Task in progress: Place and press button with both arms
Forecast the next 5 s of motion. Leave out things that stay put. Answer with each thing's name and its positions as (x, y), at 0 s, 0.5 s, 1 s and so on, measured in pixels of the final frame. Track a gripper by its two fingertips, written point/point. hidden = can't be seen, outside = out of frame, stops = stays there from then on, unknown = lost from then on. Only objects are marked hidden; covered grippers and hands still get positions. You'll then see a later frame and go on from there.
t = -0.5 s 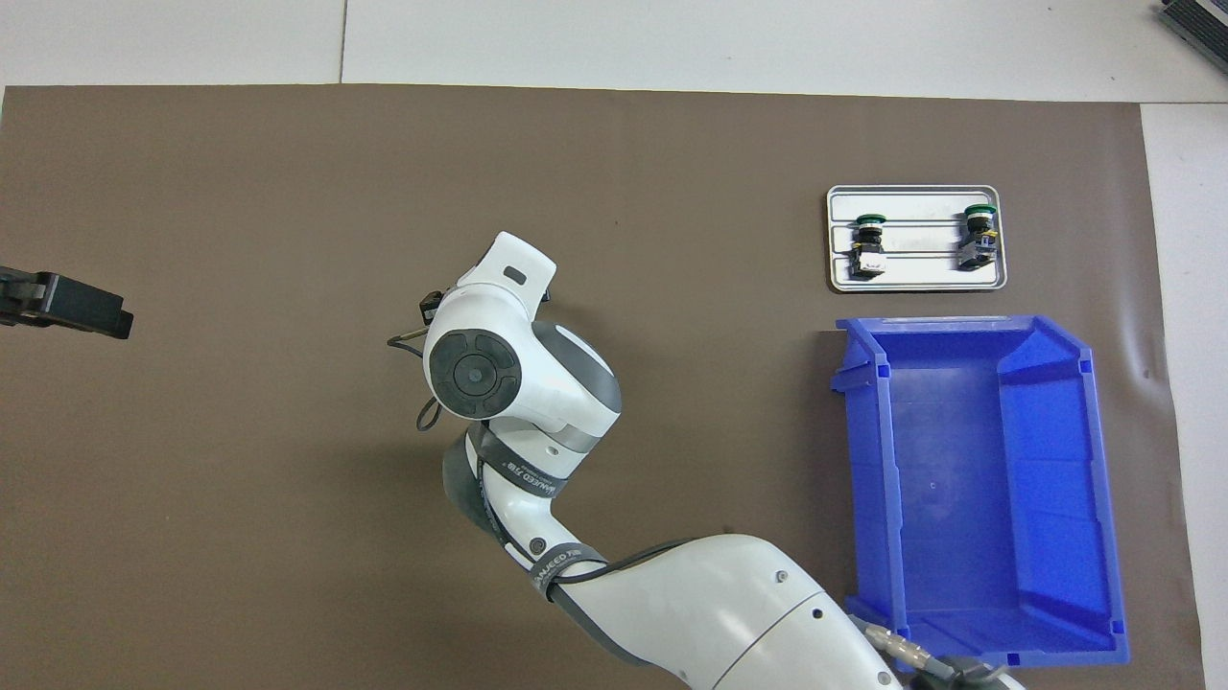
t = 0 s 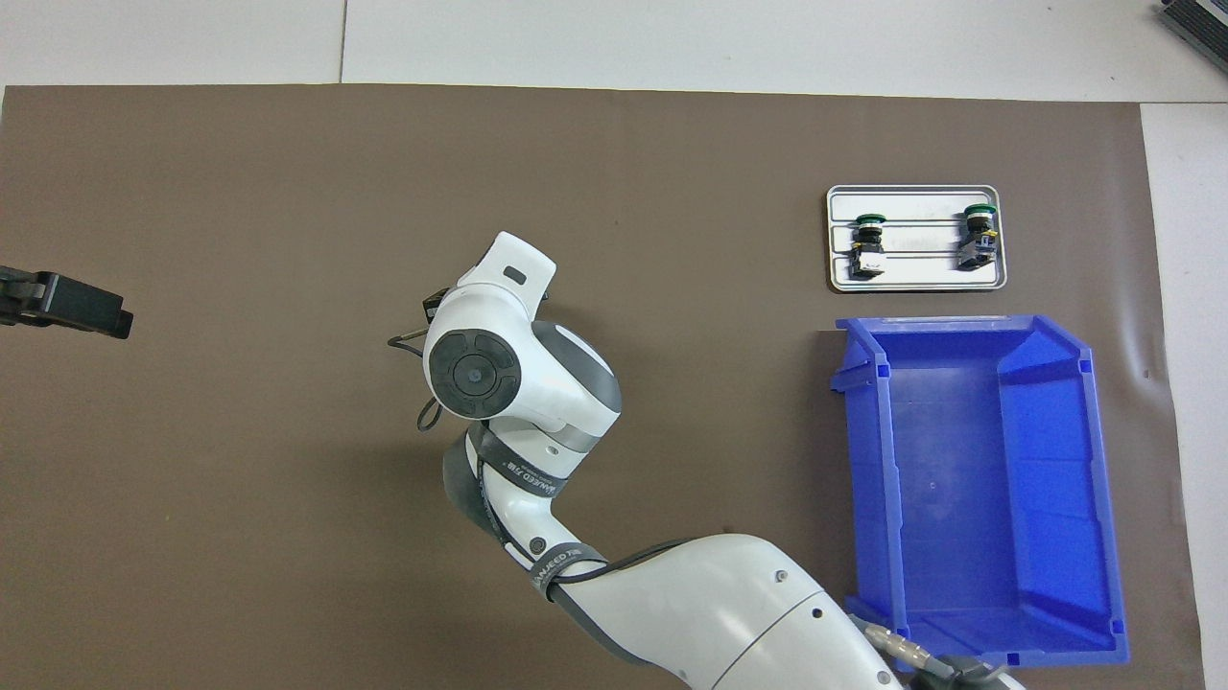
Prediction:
green push button: hidden hidden hidden (879, 283) (990, 368) (975, 387) (960, 405) (950, 418) stops
robot's right gripper: (505, 280)/(475, 286) (550, 241)/(518, 245) (716, 204)/(679, 208) (928, 280)/(891, 287) (1012, 357)/(978, 366) (981, 390)/(950, 397) (967, 401)/(937, 408) (991, 397)/(929, 409) (1052, 355)/(972, 362) (1142, 329)/(1049, 323) (1180, 333)/(1083, 319)

